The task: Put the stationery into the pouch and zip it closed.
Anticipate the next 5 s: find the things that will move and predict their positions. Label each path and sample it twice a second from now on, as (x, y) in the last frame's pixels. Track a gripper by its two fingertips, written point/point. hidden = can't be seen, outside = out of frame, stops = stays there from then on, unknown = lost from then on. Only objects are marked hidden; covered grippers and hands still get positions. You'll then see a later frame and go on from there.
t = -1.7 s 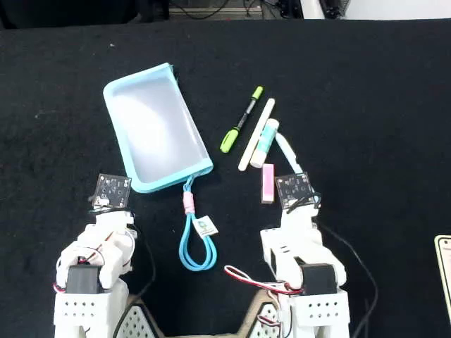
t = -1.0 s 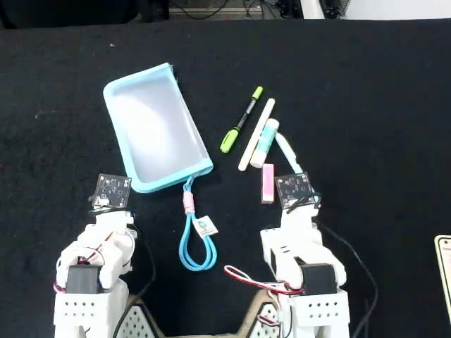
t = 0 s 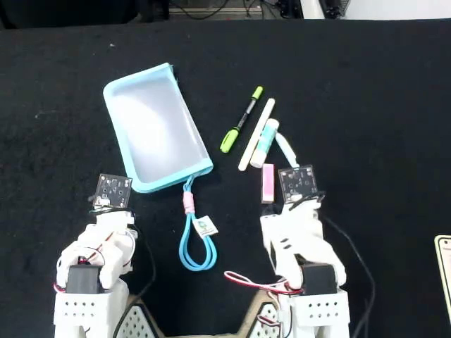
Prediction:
light blue mesh zipper pouch: (156, 129) (156, 129) (156, 129) (156, 129) (156, 129) (162, 134) (167, 139) (170, 142) (170, 142) (167, 139) (152, 138)
left gripper: (115, 210)/(121, 211) (75, 184)/(83, 184) (64, 172)/(76, 171) (71, 171)/(90, 167) (79, 169)/(104, 163) (79, 169)/(104, 163) (79, 169)/(104, 163) (79, 169)/(104, 163) (79, 169)/(104, 163) (105, 165)/(128, 163) (127, 168)/(147, 170)
right gripper: (271, 204)/(278, 203) (288, 163)/(296, 162) (269, 159)/(280, 154) (225, 179)/(241, 170) (181, 199)/(202, 185) (197, 203)/(212, 193) (212, 207)/(222, 200) (221, 208)/(228, 204) (226, 207)/(233, 202) (214, 193)/(221, 188) (181, 182)/(187, 176)

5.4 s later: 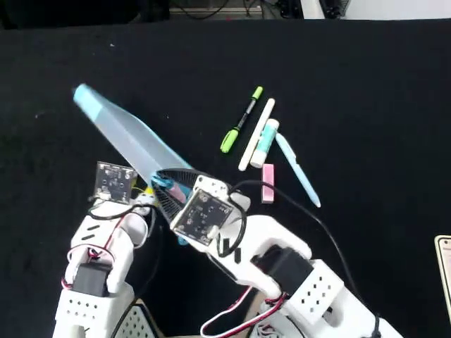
light blue mesh zipper pouch: (134, 141) (140, 149) (143, 153) (147, 150) (141, 150) (128, 145) (128, 145) (128, 145) (131, 146) stops
left gripper: (134, 176)/(152, 180) (114, 175)/(135, 177) (129, 183)/(151, 189) (153, 190)/(178, 204) (151, 188)/(174, 202) (110, 176)/(143, 175) (85, 176)/(116, 167) (74, 175)/(105, 163) (74, 175)/(105, 163) (74, 175)/(106, 163) (95, 176)/(127, 169)
right gripper: (151, 180)/(157, 173) (169, 193)/(175, 186) (171, 193)/(176, 186) (171, 191)/(176, 184) (177, 194)/(185, 185) (197, 210)/(217, 191) (187, 210)/(204, 193) (181, 211)/(192, 200) (200, 205)/(207, 198) (205, 202)/(215, 194) (201, 192)/(210, 184)

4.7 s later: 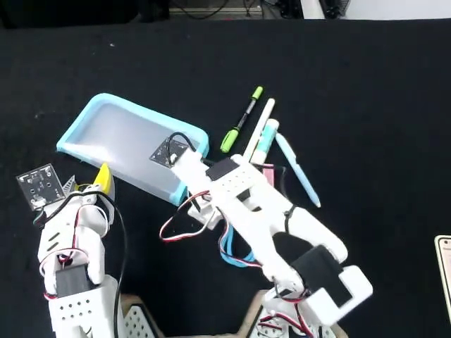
light blue mesh zipper pouch: (134, 146) (134, 142) (133, 139) (132, 140) (129, 139) (126, 137) (123, 137) (121, 137) (122, 137) (141, 136) (157, 135)
left gripper: (74, 175)/(106, 163) (109, 177)/(141, 174) (145, 179)/(177, 186) (153, 179)/(183, 187) (150, 177)/(180, 184) (142, 176)/(173, 181) (133, 179)/(165, 182) (129, 181)/(162, 183) (127, 179)/(160, 181) (118, 177)/(137, 179) (107, 175)/(112, 177)
right gripper: (200, 203)/(211, 194) (201, 184)/(210, 177) (202, 170)/(209, 164) (196, 172)/(203, 166) (188, 176)/(195, 170) (183, 181)/(190, 175) (183, 186)/(190, 179) (183, 187)/(190, 180) (183, 187)/(190, 180) (183, 187)/(190, 180) (190, 183)/(197, 176)

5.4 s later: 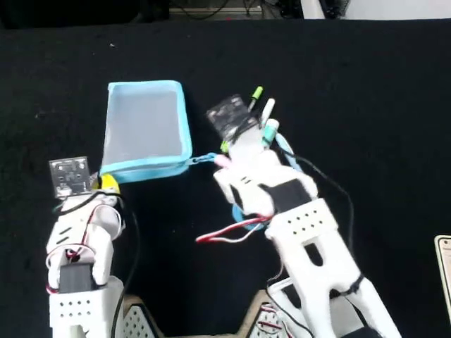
light blue mesh zipper pouch: (146, 131) (140, 133) (146, 137) (154, 140) (160, 141) (174, 148) (173, 155) stops
left gripper: (99, 172)/(106, 173) (86, 151)/(93, 153) (99, 142)/(105, 142) (116, 136)/(122, 133) (120, 139)/(125, 135) (130, 146)/(134, 142) (128, 153)/(133, 149) stops
right gripper: (221, 165)/(228, 158) (226, 146)/(232, 138) (226, 139)/(234, 131) (227, 136)/(236, 127) (229, 139)/(238, 131) (233, 149)/(242, 140) (234, 153)/(244, 144) (234, 154)/(245, 144) (245, 161)/(260, 155) (255, 168)/(276, 165) (261, 176)/(281, 176)

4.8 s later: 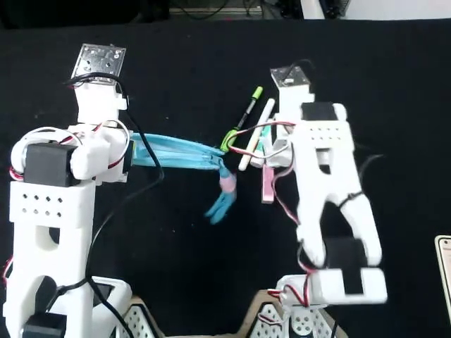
pink eraser: (268, 183) (265, 187) (295, 189) (354, 190) hidden hidden hidden hidden hidden hidden hidden
right gripper: (261, 173)/(285, 171) (261, 180)/(274, 184) (290, 182)/(303, 185) (351, 184)/(363, 189) (358, 188)/(370, 193) (356, 188)/(370, 195) (357, 180)/(375, 189) (354, 176)/(374, 184) (353, 175)/(373, 184) (357, 180)/(371, 186) (357, 181)/(368, 187)

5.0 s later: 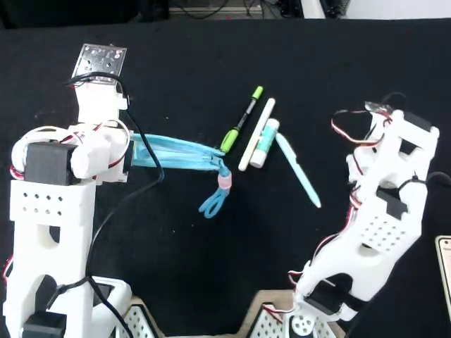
light blue mesh zipper pouch: (174, 152) (174, 152) (174, 152) (173, 149) (172, 146) stops
right gripper: (357, 181)/(368, 187) (364, 170)/(376, 176) (386, 158)/(399, 164) (303, 149)/(318, 147) (221, 140)/(236, 130) (155, 134)/(172, 118) (157, 142)/(175, 123) (160, 151)/(178, 128) (239, 132)/(263, 117) (265, 138)/(290, 135) (260, 138)/(284, 140)

